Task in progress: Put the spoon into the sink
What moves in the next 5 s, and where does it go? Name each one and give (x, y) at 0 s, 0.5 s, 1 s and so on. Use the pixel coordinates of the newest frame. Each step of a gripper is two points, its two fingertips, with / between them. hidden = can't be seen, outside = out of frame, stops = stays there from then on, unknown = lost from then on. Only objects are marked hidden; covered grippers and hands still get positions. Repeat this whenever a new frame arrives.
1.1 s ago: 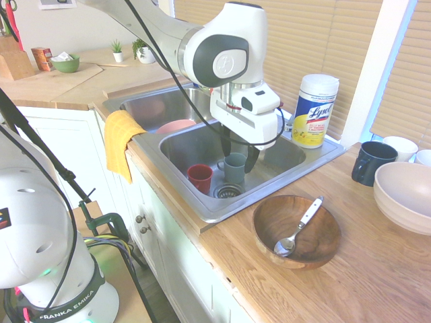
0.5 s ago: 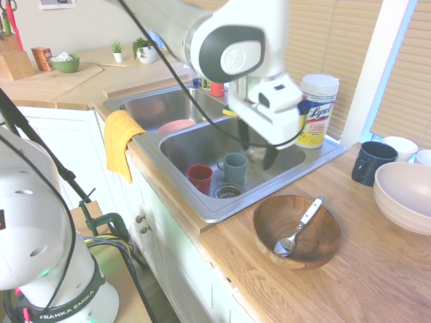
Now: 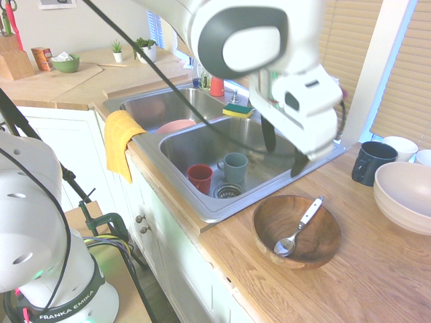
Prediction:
white-handled metal spoon: (298, 228) (298, 228) (298, 228) (298, 228) (297, 228) (293, 226) (296, 220) (299, 194) (264, 138) (249, 134) (246, 147)
gripper: (300, 179)/(278, 155) (323, 215)/(296, 189) (327, 224)/(296, 203) (324, 225)/(293, 203) (316, 224)/(299, 211) (310, 224)/(305, 219) (313, 223)/(312, 222) (319, 188)/(318, 187) (276, 125)/(275, 125) (262, 120)/(261, 120) (259, 146)/(258, 145)

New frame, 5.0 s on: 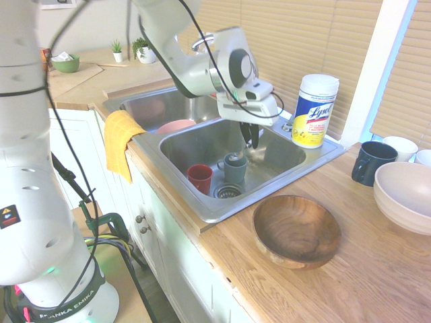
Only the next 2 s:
white-handled metal spoon: (246, 147) (252, 167) (253, 181) (253, 183) (253, 186)
gripper: (259, 146)/(258, 145) (262, 170)/(261, 170) (262, 184)/(261, 184) (261, 189)/(260, 189) (262, 190)/(261, 190)

